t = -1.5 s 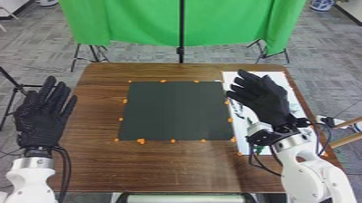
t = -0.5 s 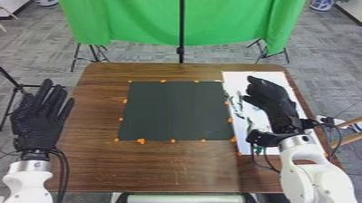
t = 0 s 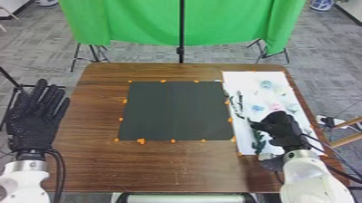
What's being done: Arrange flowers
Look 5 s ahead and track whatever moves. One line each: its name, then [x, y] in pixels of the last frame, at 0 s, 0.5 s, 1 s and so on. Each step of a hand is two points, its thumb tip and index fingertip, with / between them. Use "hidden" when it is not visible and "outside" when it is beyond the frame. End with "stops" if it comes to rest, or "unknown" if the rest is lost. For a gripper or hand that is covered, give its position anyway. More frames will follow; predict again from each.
green leafy sprig: [258, 138] [258, 138] [258, 138] [260, 140] [241, 125] [190, 114] [152, 117] [151, 125] [149, 124] [146, 124] [145, 123]
left hand: [23, 94]/[43, 80] [23, 98]/[43, 84] [22, 102]/[44, 88] [11, 105]/[34, 91] [3, 107]/[27, 93] [6, 105]/[30, 91] [13, 106]/[35, 93] [39, 122]/[57, 113] [34, 110]/[53, 99] [28, 99]/[48, 86] [27, 96]/[48, 83]
right hand: [251, 125]/[266, 120] [251, 129]/[263, 120] [252, 133]/[260, 120] [257, 138]/[264, 123] [241, 119]/[248, 106] [189, 105]/[195, 90] [150, 108]/[152, 93] [148, 118]/[149, 102] [145, 118]/[147, 104] [142, 119]/[144, 106] [142, 121]/[144, 108]

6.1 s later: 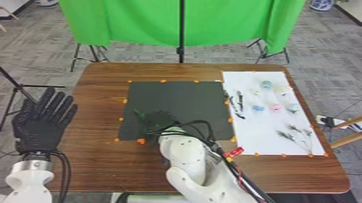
branching sprig with olive buds: [296, 138] [296, 138] [296, 138] [296, 138] [296, 138] [296, 138] [297, 139] [273, 136] [232, 130] [192, 124] [175, 122]
left hand: [28, 100]/[51, 89] [31, 101]/[53, 90] [25, 108]/[47, 95] [21, 110]/[43, 98] [19, 110]/[42, 98] [20, 111]/[43, 98] [20, 113]/[43, 100] [28, 113]/[50, 99] [42, 111]/[62, 96] [56, 109]/[75, 92] [64, 106]/[80, 91]
right hand: [144, 125]/[147, 116] [139, 130]/[140, 119] [152, 119]/[159, 100] [217, 109]/[229, 90] [299, 110]/[315, 97] [303, 140]/[319, 128] [303, 148]/[318, 136] [279, 143]/[292, 132] [239, 134]/[251, 123] [199, 126]/[209, 114] [184, 121]/[193, 110]

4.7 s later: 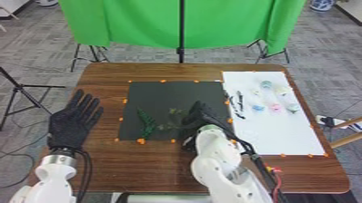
dark forked sprig: [235, 104] [235, 104] [235, 104] [235, 104] [235, 104] [235, 104] [235, 104] [235, 104] [234, 105] [226, 110] [221, 114]
left hand: [61, 108]/[80, 91] [66, 105]/[80, 92] [62, 105]/[76, 94] [62, 105]/[76, 94] [62, 105]/[76, 94] [59, 107]/[73, 96] [58, 108]/[72, 96] [61, 108]/[75, 97] stops
right hand: [183, 122]/[192, 110] [184, 120]/[193, 109] [185, 123]/[197, 109] [178, 131]/[187, 119] [175, 133]/[185, 119] [208, 108]/[224, 94] [227, 96]/[245, 82] [228, 102]/[241, 89] [229, 105]/[237, 92] [224, 108]/[230, 94] [221, 112]/[226, 99]

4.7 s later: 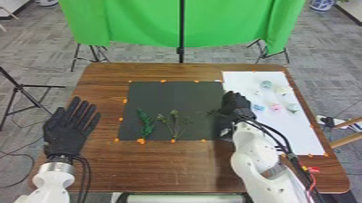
dark forked sprig: [221, 113] [221, 114] [219, 116] [213, 118] [217, 129] [217, 131] [217, 131] [215, 130] [210, 128] [205, 126] [204, 126]
left hand: [61, 109]/[77, 98] [60, 109]/[76, 99] [58, 110]/[75, 99] [57, 111]/[74, 100] [54, 111]/[71, 100] [53, 112]/[70, 101] [53, 112]/[70, 101] [53, 112]/[71, 101] [54, 112]/[71, 102] stops
right hand: [221, 110]/[226, 95] [221, 113]/[225, 101] [219, 115]/[221, 104] [217, 116]/[215, 106] [214, 129]/[212, 120] [218, 123]/[219, 107] [206, 123]/[218, 106] [201, 133]/[215, 113] [200, 132]/[210, 114] [201, 129]/[204, 113] [198, 127]/[205, 110]

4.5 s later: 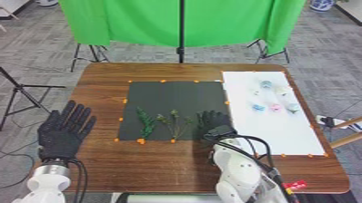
left hand: [55, 112]/[72, 102] [56, 112]/[73, 103] [58, 113]/[75, 103] [57, 113]/[75, 104] [57, 114]/[75, 104] [57, 115]/[74, 105] [57, 115]/[74, 105] [57, 115]/[74, 105] [57, 112]/[75, 100] [53, 110]/[71, 98] [43, 109]/[61, 98]
right hand: [201, 129]/[204, 113] [198, 127]/[205, 110] [195, 124]/[206, 106] [195, 125]/[207, 106] [192, 124]/[207, 108] [200, 129]/[206, 113] [199, 130]/[204, 115] [209, 122]/[217, 103] [240, 114]/[247, 96] [232, 113]/[237, 97] [196, 103]/[198, 89]

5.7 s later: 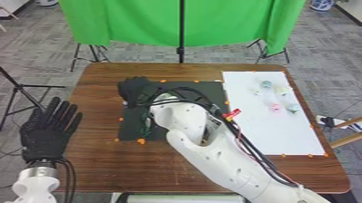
blue flower: [129, 103] hidden hidden hidden [136, 126] stops
pink flower: [275, 107] [275, 107] [275, 107] [275, 107] [275, 107] hidden hidden hidden hidden [167, 86] hidden
left hand: [37, 109]/[56, 99] [42, 102]/[61, 91] [48, 101]/[67, 90] [49, 102]/[68, 92] [50, 103]/[70, 94] [49, 105]/[68, 95] [48, 106]/[66, 96] [46, 107]/[64, 97] [48, 110]/[65, 99] [55, 108]/[73, 98] [62, 100]/[79, 91]
right hand: [128, 105]/[121, 89] [130, 116]/[124, 104] [134, 117]/[128, 104] [136, 116]/[132, 102] [139, 116]/[135, 101] [174, 116]/[172, 100] [217, 116]/[218, 100] [260, 116]/[263, 100] [238, 105]/[239, 89] [165, 89]/[160, 76] [149, 95]/[145, 81]

